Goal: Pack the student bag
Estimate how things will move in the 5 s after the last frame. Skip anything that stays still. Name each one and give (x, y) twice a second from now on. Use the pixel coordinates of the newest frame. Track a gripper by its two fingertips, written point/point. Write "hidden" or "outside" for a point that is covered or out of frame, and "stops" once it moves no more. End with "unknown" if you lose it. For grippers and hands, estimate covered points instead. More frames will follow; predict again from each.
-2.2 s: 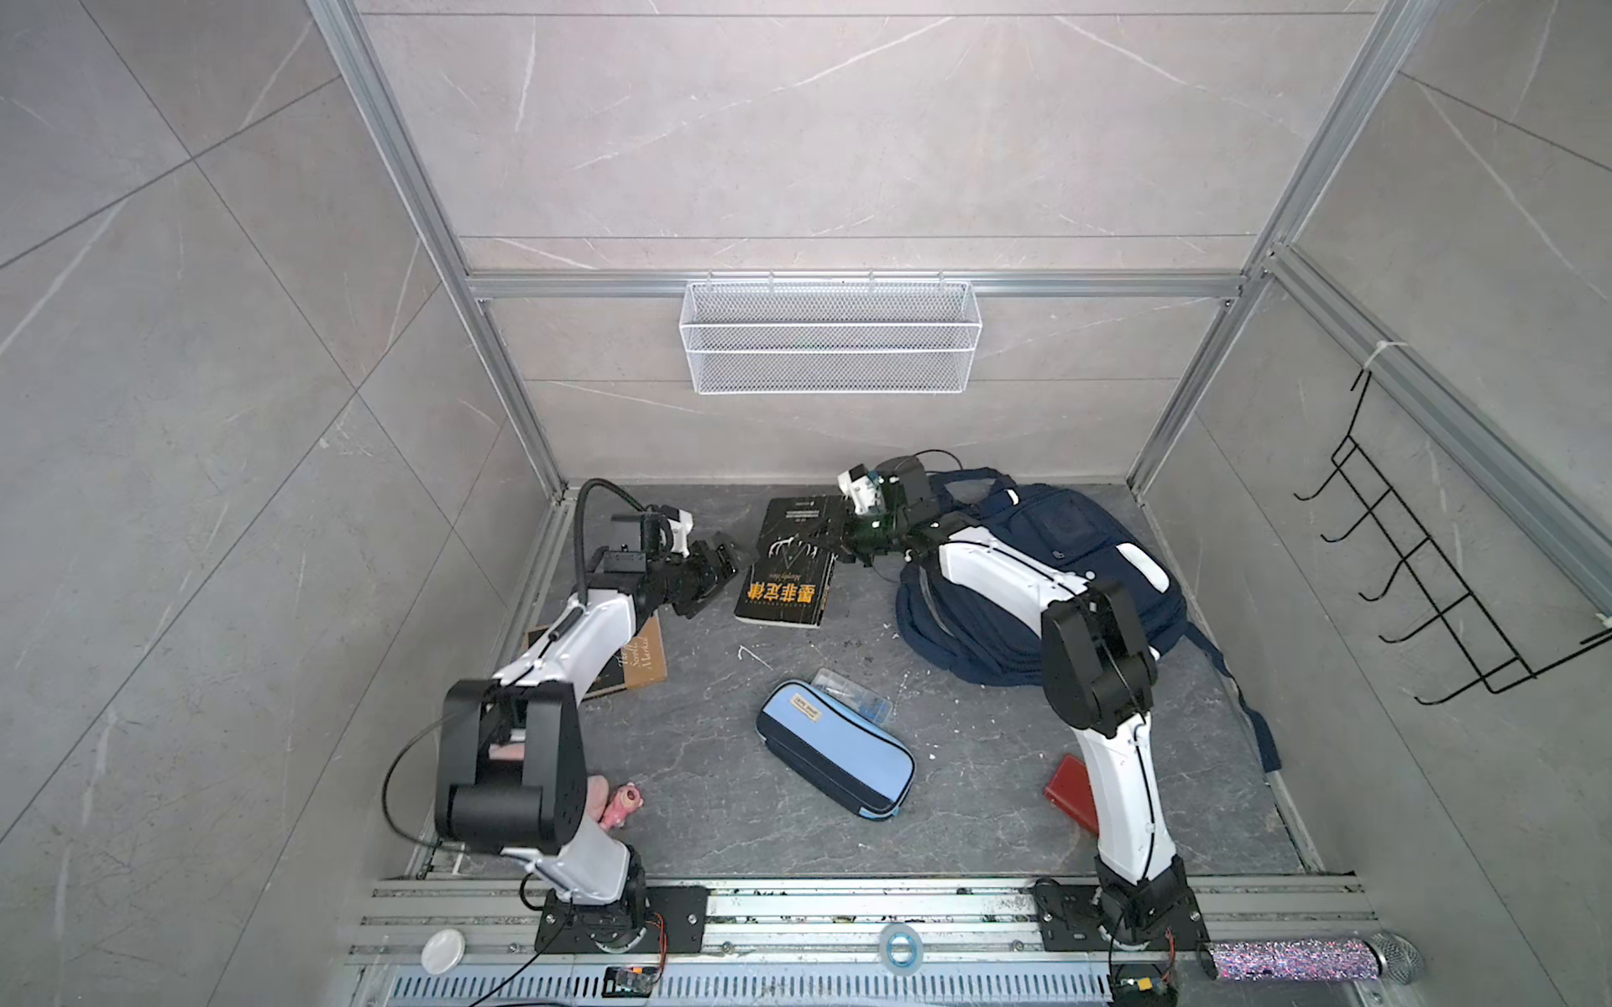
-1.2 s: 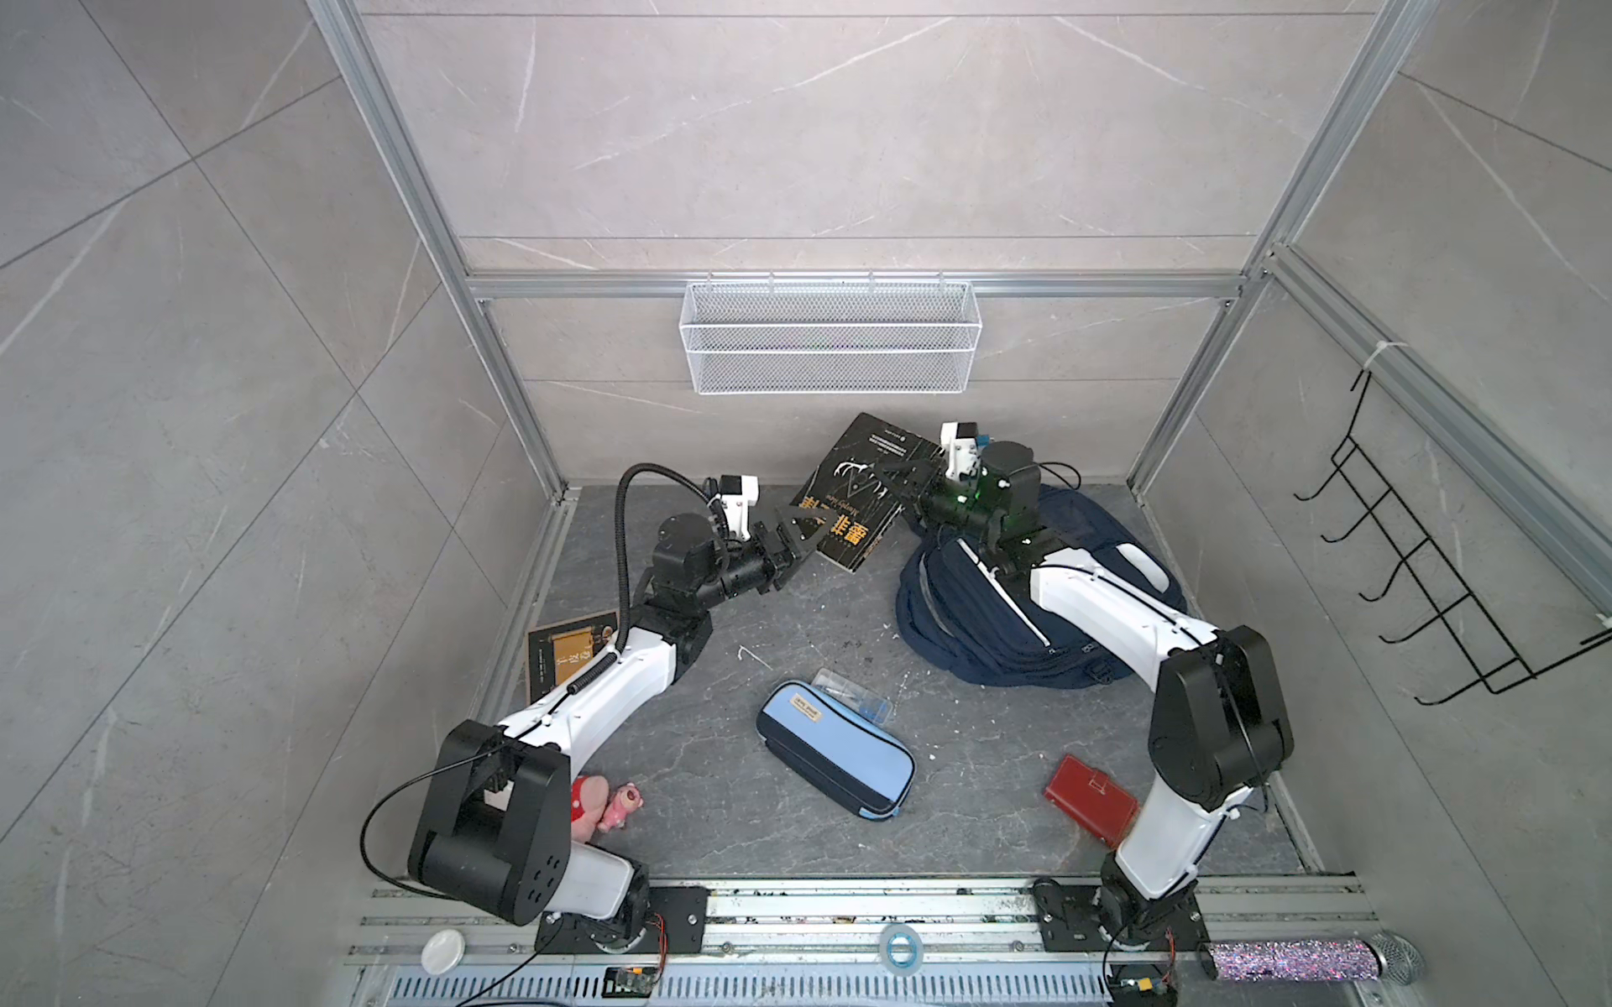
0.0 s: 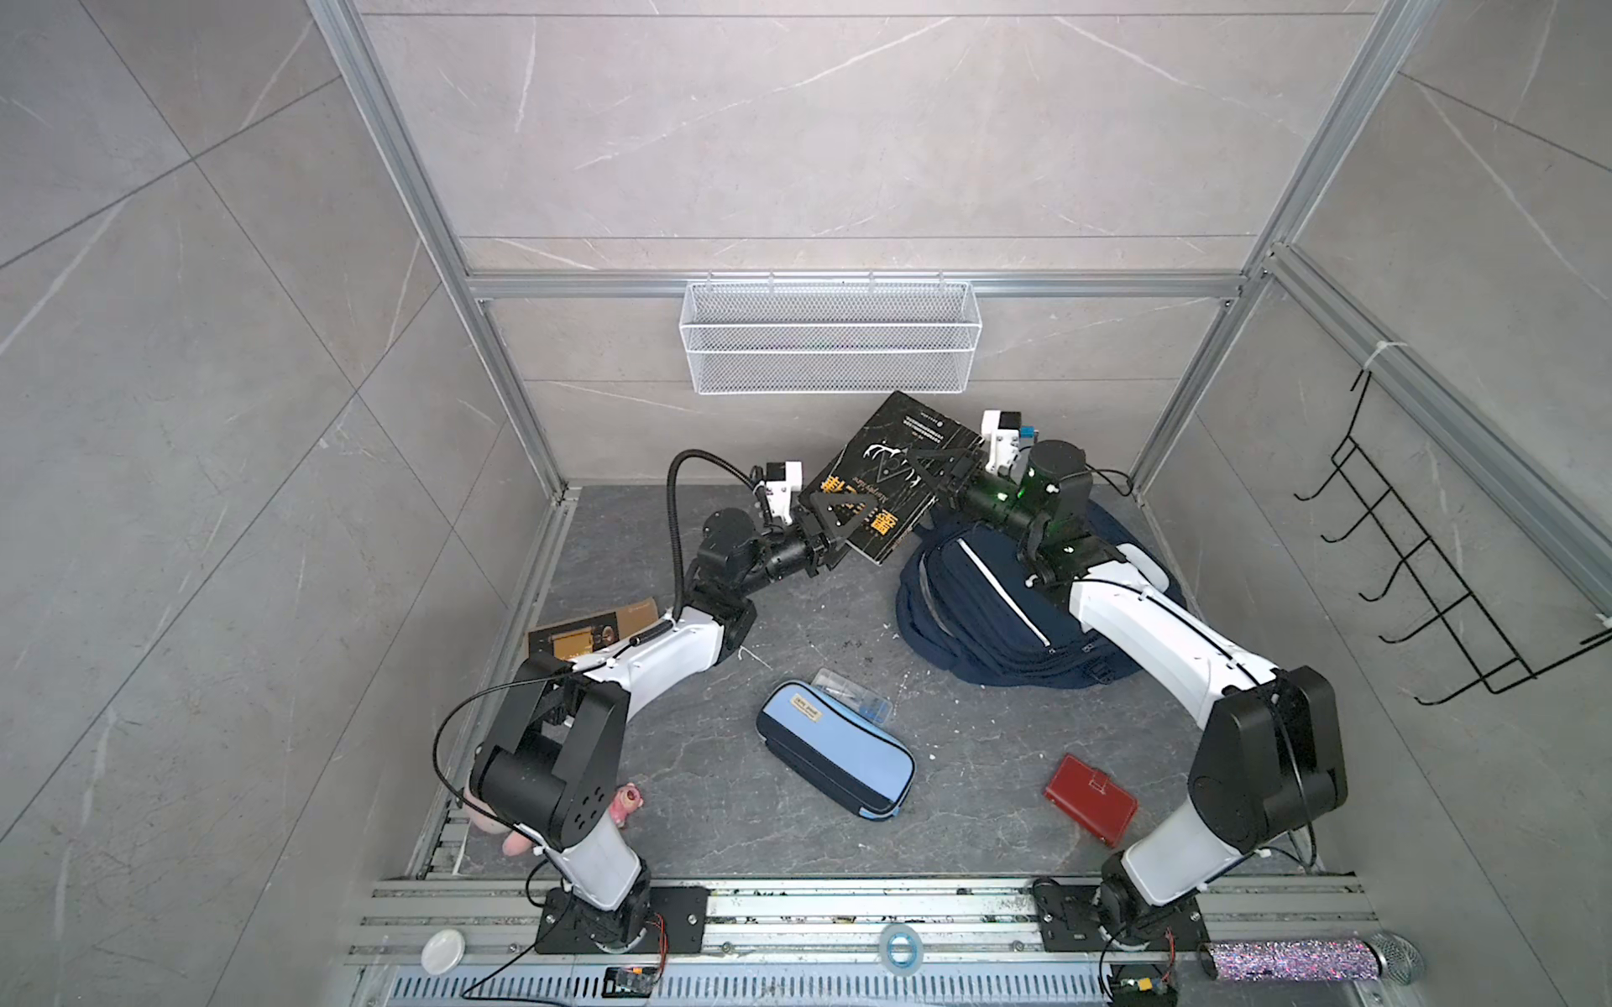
black book with orange title: (894, 476) (897, 485) (894, 493) (838, 536) (834, 576) (836, 587) (839, 589) (834, 577) (819, 561) (810, 551) (845, 578)
navy backpack: (1035, 579) (1035, 579) (1035, 579) (1035, 579) (1035, 579) (1035, 579) (1035, 579) (1019, 577) (968, 573) (918, 568) (891, 565)
robot's left gripper: (864, 519)/(871, 499) (859, 516)/(863, 506) (861, 513)/(862, 510) (803, 551)/(806, 548) (804, 589)/(807, 586) (806, 601)/(809, 598) (806, 601)/(810, 598) (801, 590)/(805, 587) (788, 558)/(792, 555) (777, 562)/(781, 559) (816, 587)/(820, 584)
robot's right gripper: (907, 458)/(908, 462) (914, 468)/(915, 472) (920, 469)/(929, 492) (943, 522)/(990, 533) (967, 608)/(1013, 600) (956, 608)/(985, 599) (960, 605)/(979, 598) (961, 578)/(962, 577) (927, 515)/(929, 514) (912, 512)/(914, 511) (905, 499)/(906, 499)

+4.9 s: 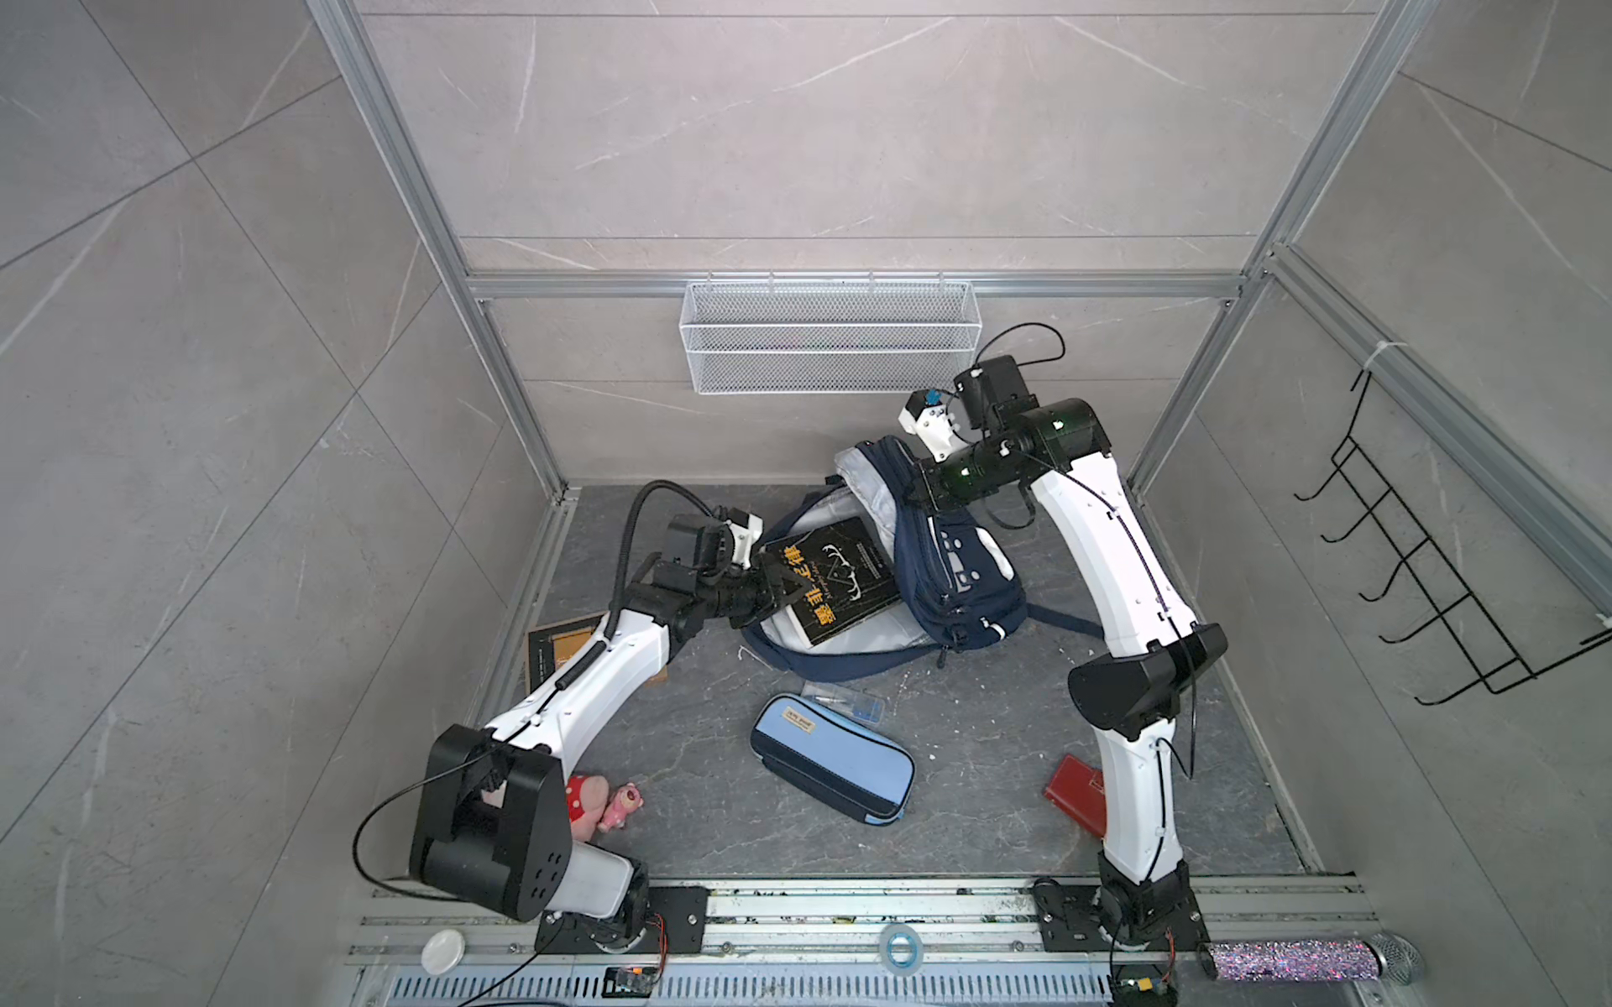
black book with orange title: (836, 579) (899, 569) hidden hidden hidden (957, 551) hidden hidden hidden hidden hidden
navy backpack: (892, 564) (889, 571) (889, 556) (893, 556) (907, 558) (938, 563) (979, 568) (1001, 571) stops
robot's left gripper: (805, 589)/(809, 586) (872, 576)/(876, 574) (887, 545)/(891, 542) (892, 551)/(896, 549) (877, 567)/(901, 552) (829, 533)/(868, 511) (692, 609)/(739, 580) (598, 662)/(642, 620) (634, 664)/(675, 625) (657, 647)/(697, 607) (526, 675)/(569, 627)
robot's right gripper: (905, 500)/(907, 499) (899, 504)/(900, 503) (898, 495)/(899, 495) (893, 494)/(895, 493) (898, 493)/(899, 493) (931, 513)/(932, 513) (955, 532)/(956, 532) (943, 561)/(961, 564) (935, 543)/(977, 547) (921, 520)/(971, 526) (865, 528)/(922, 526)

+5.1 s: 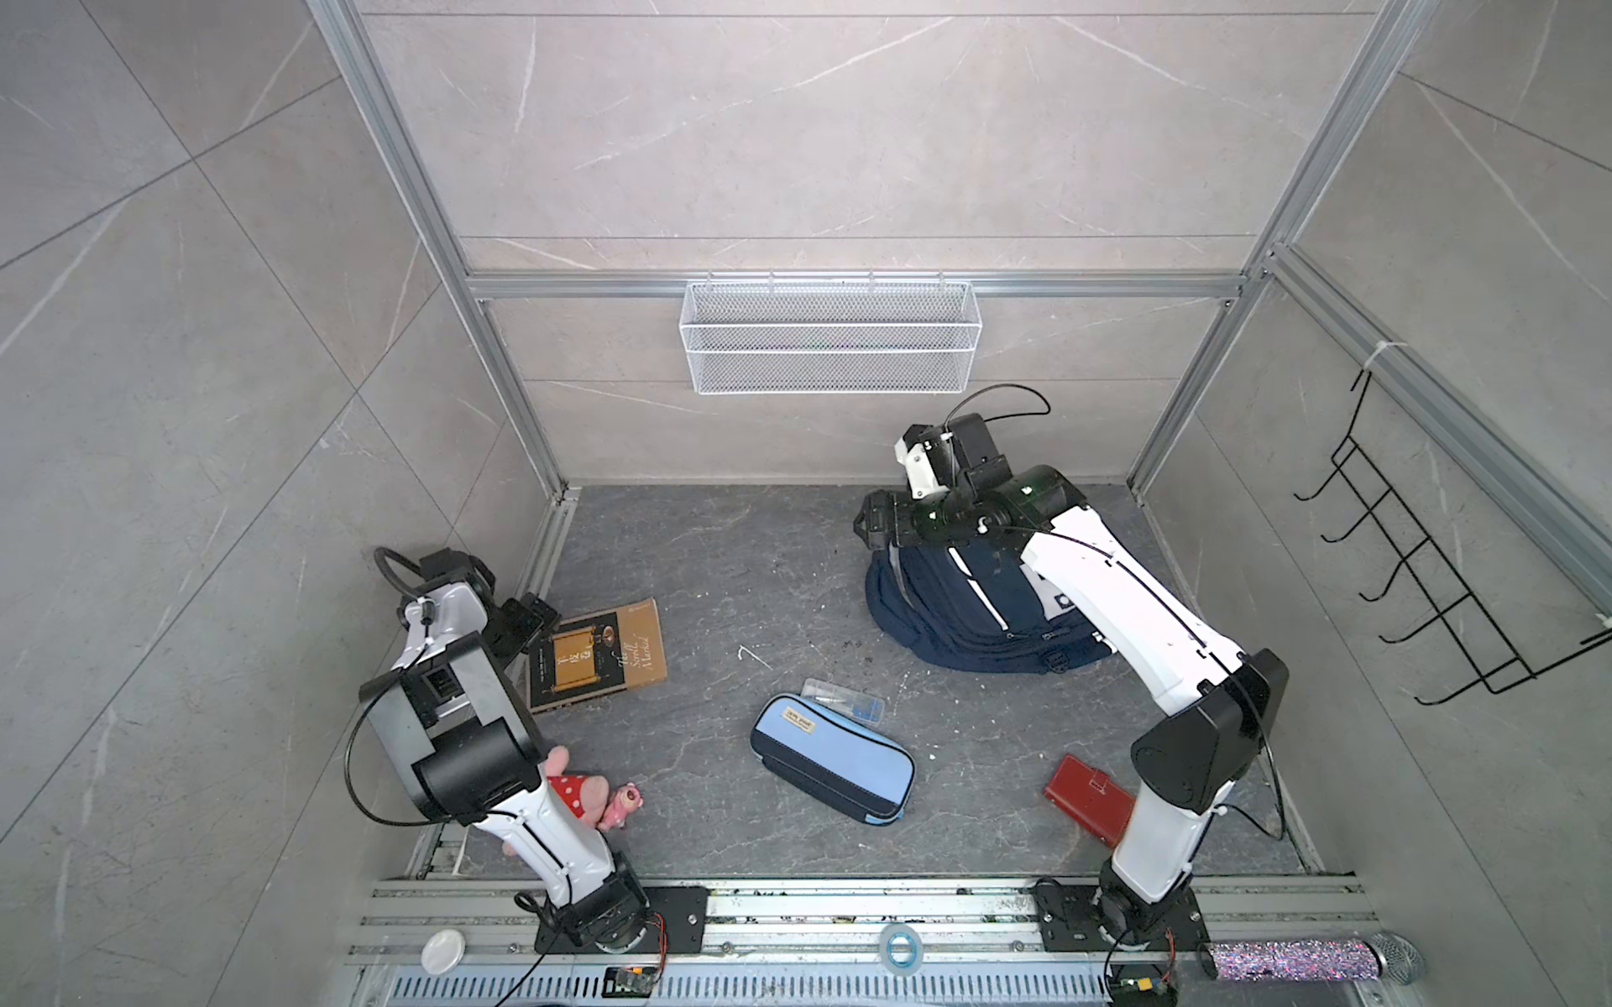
brown and black book: (597, 655) (610, 648) (644, 637) (681, 624) (702, 616) (718, 611) (734, 609) (750, 618) (753, 625) (742, 635) (737, 626)
robot's left gripper: (514, 683)/(557, 634) (534, 682)/(572, 636) (580, 663)/(622, 623) (628, 655)/(672, 621) (653, 644)/(698, 614) (664, 638)/(705, 608) (683, 632)/(716, 599) (699, 625)/(726, 592) (692, 649)/(726, 609) (671, 692)/(713, 650) (726, 726)/(750, 673)
robot's right gripper: (856, 530)/(913, 527) (840, 553)/(899, 546) (752, 556)/(802, 559) (742, 604)/(782, 617) (743, 600)/(777, 610) (754, 601)/(779, 610) (764, 593)/(786, 605) (780, 622)/(798, 635) (797, 625)/(807, 633) (795, 622)/(798, 625) (792, 617)/(796, 620)

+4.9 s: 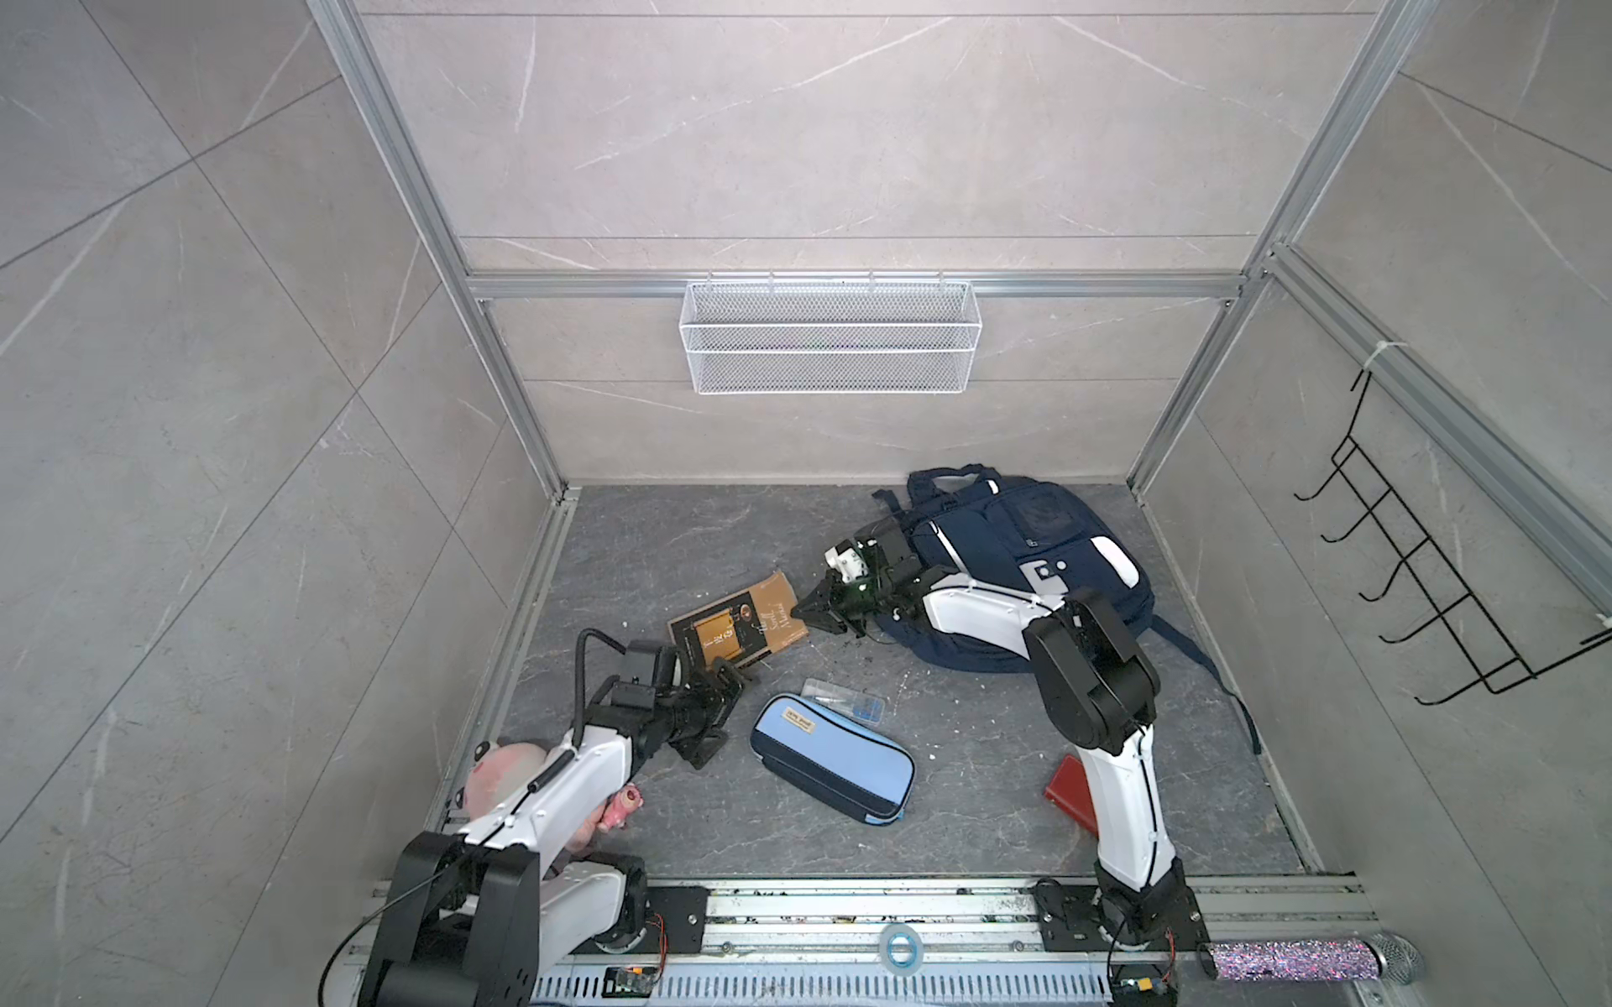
brown and black book: (738, 627) (735, 625) (732, 623) (730, 624) (730, 511) (758, 511) (773, 536) (803, 507) (816, 519) (819, 544) (814, 524)
robot's left gripper: (726, 734)/(755, 683) (726, 698)/(735, 646) (723, 674)/(723, 650) (716, 637)/(716, 632) (722, 534)/(722, 530) (747, 532)/(747, 528) (764, 543)/(764, 539) (749, 577)/(764, 533) (713, 586)/(733, 549) (728, 572)/(744, 543) (749, 571)/(762, 545)
robot's right gripper: (792, 616)/(795, 619) (785, 631)/(789, 634) (777, 629)/(781, 633) (784, 585)/(807, 619) (806, 527)/(820, 573) (797, 512)/(801, 563) (805, 537)/(805, 559) (824, 516)/(823, 523) (849, 507)/(850, 509) (853, 528)/(853, 530) (849, 507)/(848, 509)

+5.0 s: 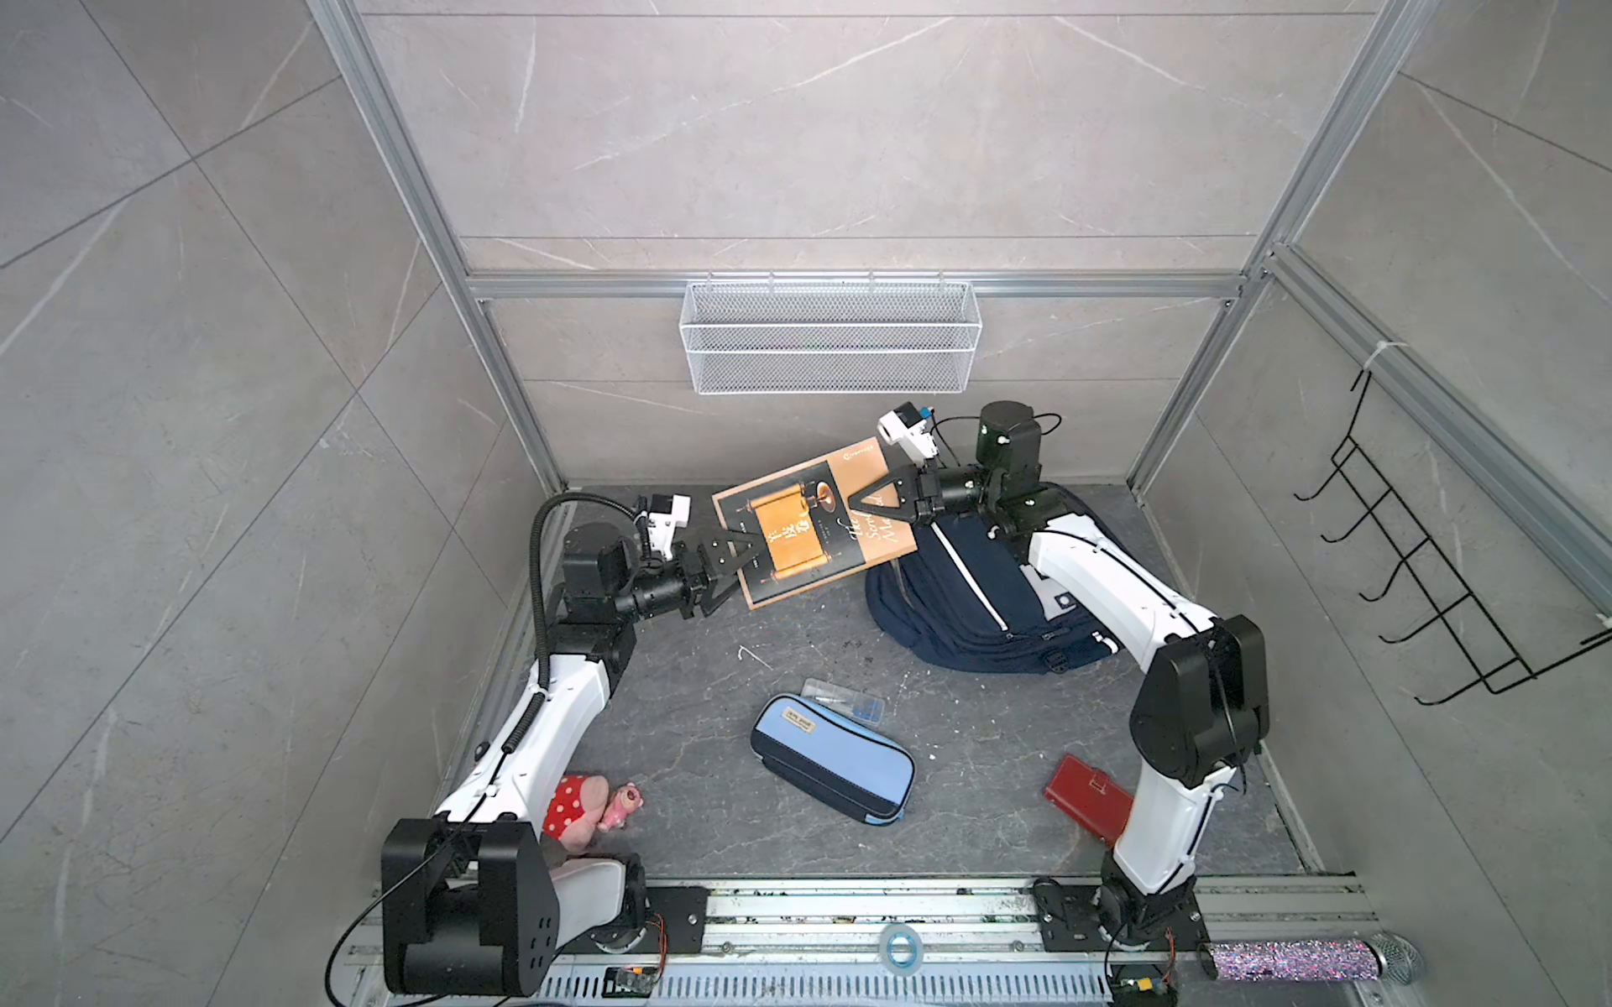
brown and black book: (814, 524) (812, 533) (803, 538) (789, 541) (774, 545) (780, 551) (786, 557) (795, 562) (818, 563) (856, 573) (906, 584)
navy backpack: (1010, 571) (1010, 571) (1010, 571) (1010, 571) (1010, 571) (1008, 571) (1006, 571) (993, 572) (933, 577) (898, 576) (898, 571)
robot's left gripper: (749, 571)/(762, 545) (762, 551)/(769, 535) (762, 548)/(767, 538) (763, 539)/(764, 537) (729, 555)/(731, 551) (728, 567)/(730, 563) (746, 569)/(749, 565) (763, 568)/(765, 564) (779, 568)/(782, 564) (848, 581)/(851, 578) (887, 578)/(890, 574)
robot's right gripper: (849, 507)/(848, 509) (844, 510)/(843, 512) (846, 516)/(845, 518) (847, 506)/(846, 511) (891, 520)/(922, 533) (923, 584)/(960, 581) (927, 593)/(941, 588) (937, 566)/(938, 565) (926, 512)/(927, 512) (913, 506)/(914, 506) (909, 502)/(910, 502)

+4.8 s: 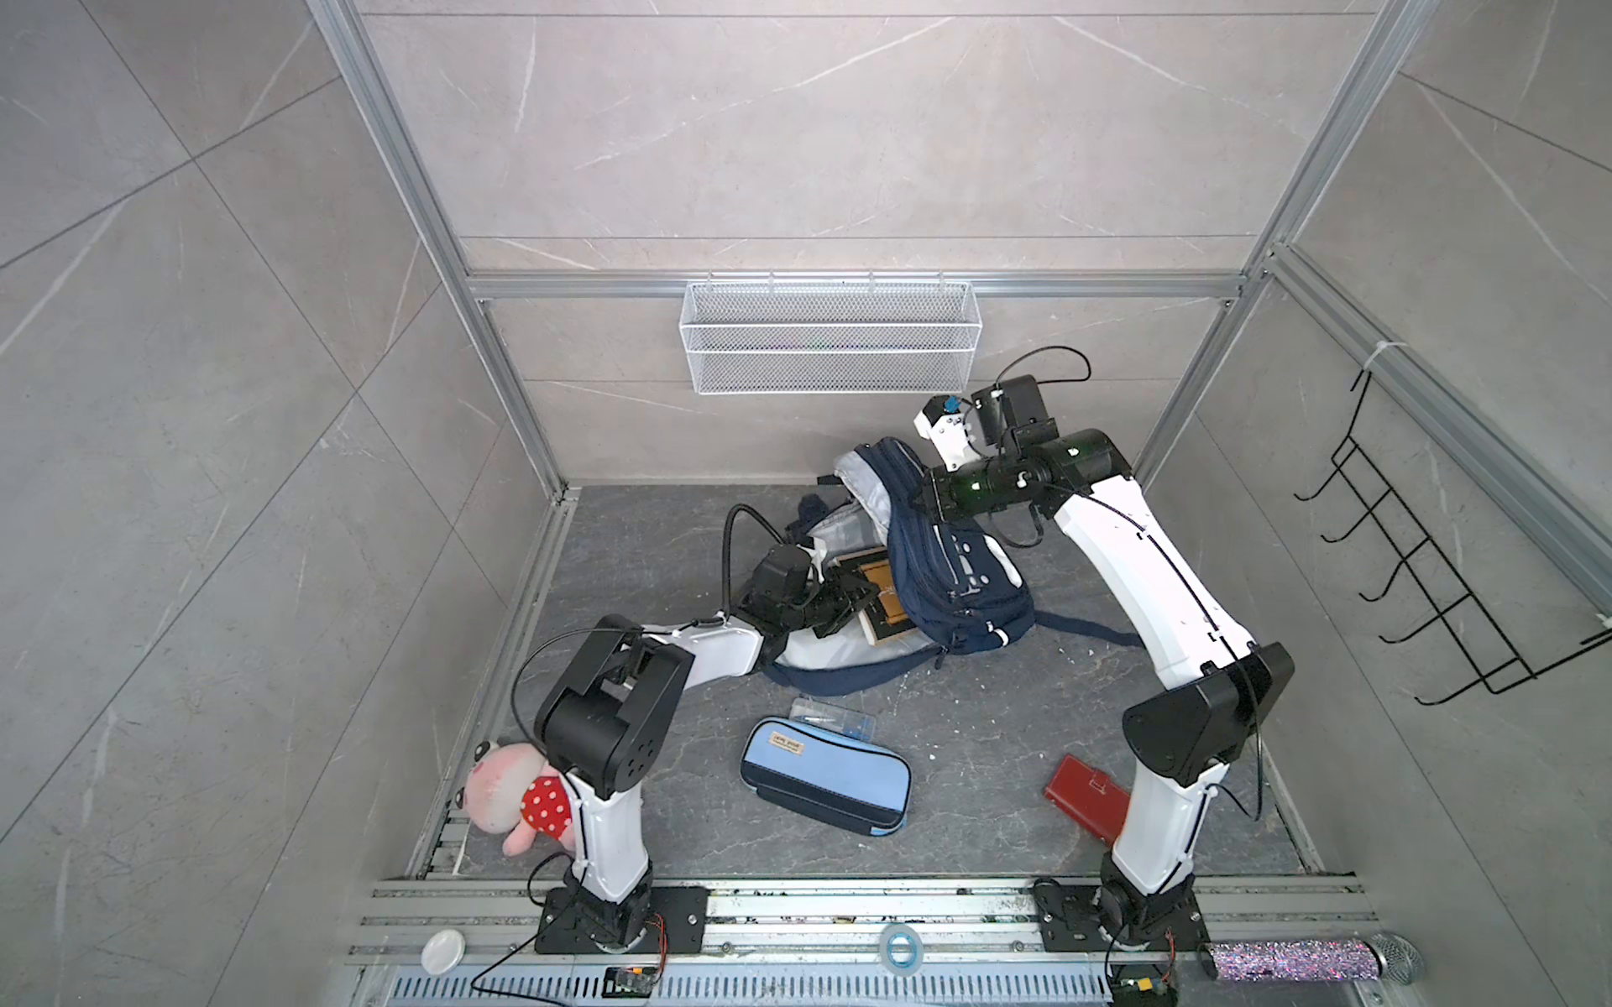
brown and black book: (894, 587) (924, 579) (926, 579) (927, 579) hidden hidden hidden hidden hidden hidden hidden
navy backpack: (899, 571) (897, 571) (895, 570) (894, 567) (916, 559) (946, 556) (964, 564) stops
robot's left gripper: (873, 592)/(876, 588) (896, 566)/(899, 562) (901, 571)/(905, 567) (870, 596)/(908, 567) (837, 594)/(881, 570) (771, 646)/(825, 630) (726, 710)/(782, 691) (720, 725)/(776, 705) (718, 746)/(775, 728) (717, 776)/(773, 755) (772, 652)/(824, 638)
robot's right gripper: (910, 502)/(911, 501) (902, 507)/(904, 506) (899, 503)/(901, 503) (900, 505)/(901, 505) (923, 495)/(924, 495) (927, 516)/(928, 516) (919, 546)/(920, 546) (909, 562)/(925, 561) (902, 545)/(940, 544) (899, 635)/(938, 637) (961, 670)/(1004, 695)

